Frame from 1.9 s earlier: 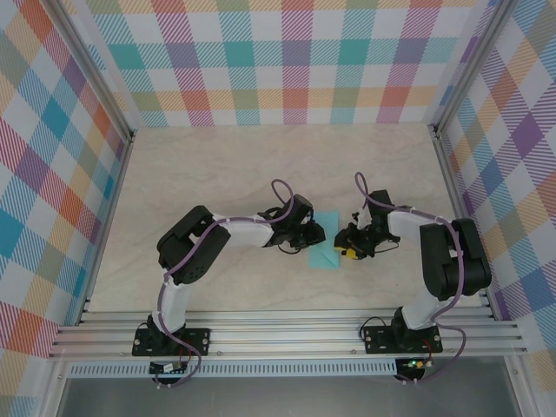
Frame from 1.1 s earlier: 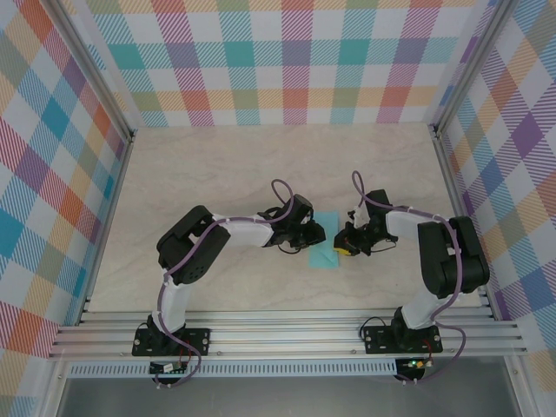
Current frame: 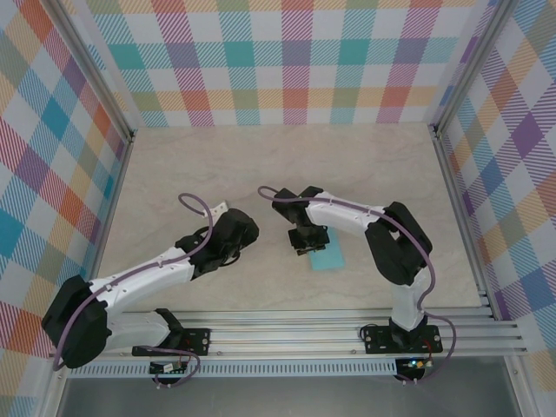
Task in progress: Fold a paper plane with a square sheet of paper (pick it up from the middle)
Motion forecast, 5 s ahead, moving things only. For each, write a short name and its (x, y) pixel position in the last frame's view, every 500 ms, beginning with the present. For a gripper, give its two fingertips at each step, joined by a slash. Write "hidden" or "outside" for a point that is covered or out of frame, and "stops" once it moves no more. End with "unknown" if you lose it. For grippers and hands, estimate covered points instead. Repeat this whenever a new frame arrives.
robot's left gripper: (241, 231)/(251, 225) (275, 239)/(283, 236) (316, 240)/(322, 238) (312, 246)/(317, 245) (313, 246)/(317, 245) (313, 246)/(317, 245) (313, 246)/(317, 245) (309, 247)/(317, 247) (313, 260)/(331, 271) (314, 257)/(322, 262) (317, 260)/(317, 260)
robot's right gripper: (307, 252)/(316, 249) (326, 238)/(340, 242) (329, 243)/(342, 248) (327, 243)/(340, 248) (328, 243)/(341, 249) (326, 245)/(338, 250) (327, 240)/(337, 244) (331, 241)/(332, 241) (328, 241)/(328, 241) stops

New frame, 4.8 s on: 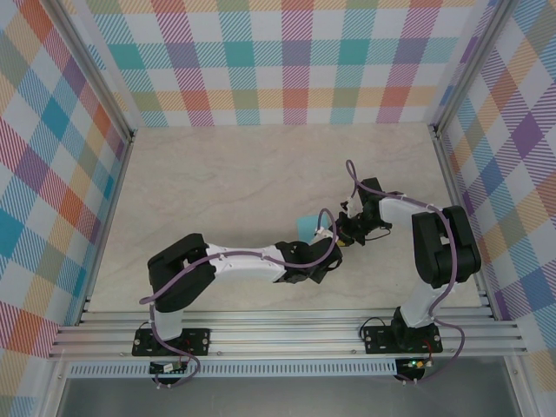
robot's right gripper: (327, 240)/(328, 241) (329, 233)/(335, 236) (318, 228)/(321, 230) (319, 236)/(321, 237) (319, 235)/(322, 237) (318, 235)/(322, 237) (318, 235)/(322, 237) (318, 235)/(322, 236) (319, 235)/(322, 237) (320, 233)/(324, 235) (321, 241)/(324, 242)

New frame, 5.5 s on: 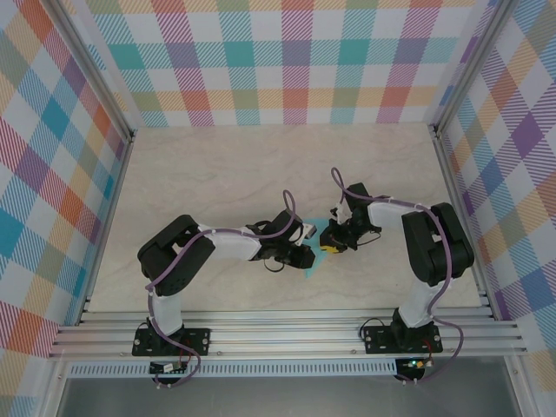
robot's left gripper: (310, 261)/(312, 262) (306, 257)/(313, 259) (302, 252)/(312, 255) (301, 249)/(307, 250) (302, 247)/(308, 248) (307, 245)/(308, 245) stops

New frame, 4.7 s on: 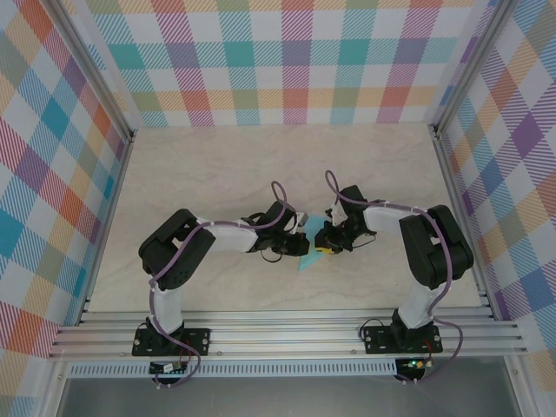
robot's left gripper: (307, 249)/(307, 249) (307, 249)/(307, 249) (307, 249)/(307, 249) (307, 249)/(307, 249) (307, 249)/(307, 249) (307, 249)/(307, 250) (302, 248)/(309, 249) (307, 246)/(309, 246) (311, 262)/(313, 262) (307, 265)/(310, 265) (302, 268)/(304, 268)
robot's right gripper: (315, 248)/(318, 249) (318, 238)/(320, 239) (321, 249)/(323, 250) (326, 246)/(328, 247) (329, 243)/(331, 244) (314, 250)/(316, 251) stops

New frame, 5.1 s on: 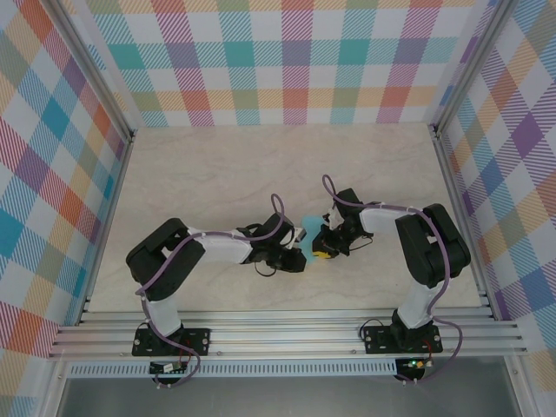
robot's left gripper: (301, 268)/(304, 269) (291, 274)/(293, 274) (293, 263)/(296, 264) (304, 265)/(306, 265) (305, 264)/(306, 264) (305, 264)/(306, 264) (306, 263)/(306, 263) (306, 263)/(306, 263) (303, 264)/(304, 265) (295, 259)/(299, 260) (302, 251)/(303, 252)
robot's right gripper: (313, 253)/(316, 254) (313, 253)/(316, 254) (313, 253)/(316, 254) (313, 252)/(316, 254) (311, 246)/(313, 247) (309, 257)/(311, 258) (312, 251)/(315, 252) (321, 243)/(323, 245) (332, 235)/(336, 237) (329, 238)/(339, 244) (321, 240)/(331, 247)

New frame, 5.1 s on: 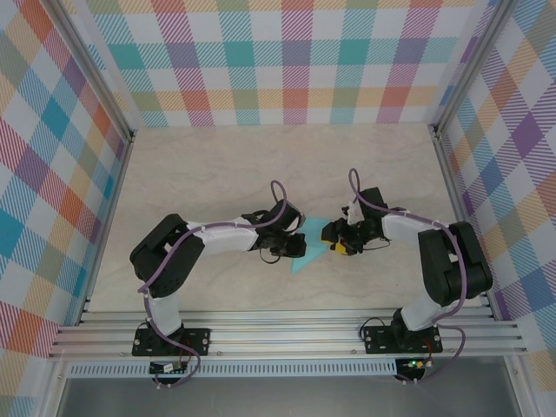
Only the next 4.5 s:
robot's left gripper: (301, 252)/(303, 252) (300, 252)/(301, 252) (300, 252)/(301, 252) (293, 255)/(302, 257) (298, 259)/(309, 264) stops
robot's right gripper: (320, 241)/(330, 248) (315, 246)/(324, 252) (313, 246)/(318, 250) stops

